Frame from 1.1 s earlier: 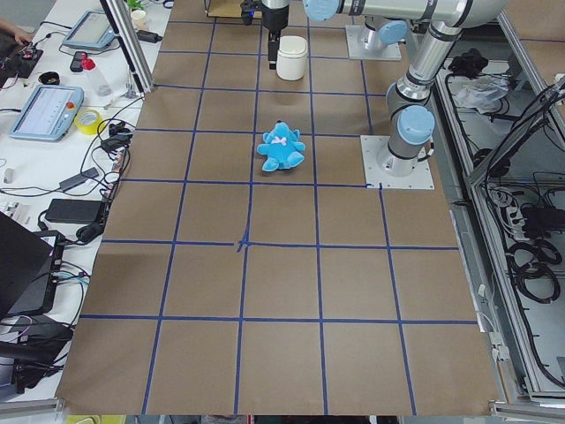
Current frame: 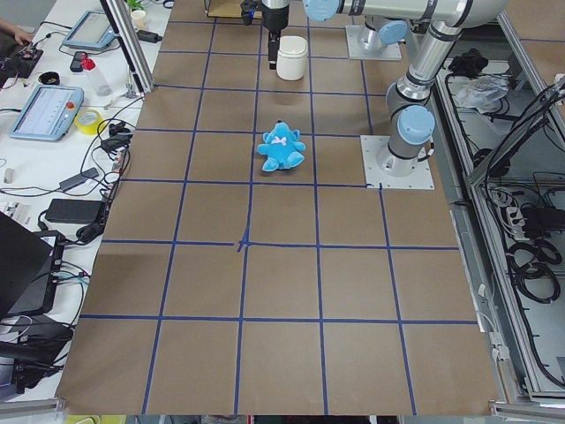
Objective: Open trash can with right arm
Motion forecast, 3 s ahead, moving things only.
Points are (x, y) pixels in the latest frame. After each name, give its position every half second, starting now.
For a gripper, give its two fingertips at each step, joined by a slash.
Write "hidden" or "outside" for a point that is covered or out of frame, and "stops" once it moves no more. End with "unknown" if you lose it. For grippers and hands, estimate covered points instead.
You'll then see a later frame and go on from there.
right gripper: (277, 29)/(277, 27) (282, 30)/(282, 28) (288, 31)/(288, 29) (290, 37)/(290, 35) (291, 42)/(291, 40) (289, 34)/(289, 33) (287, 27)/(287, 25)

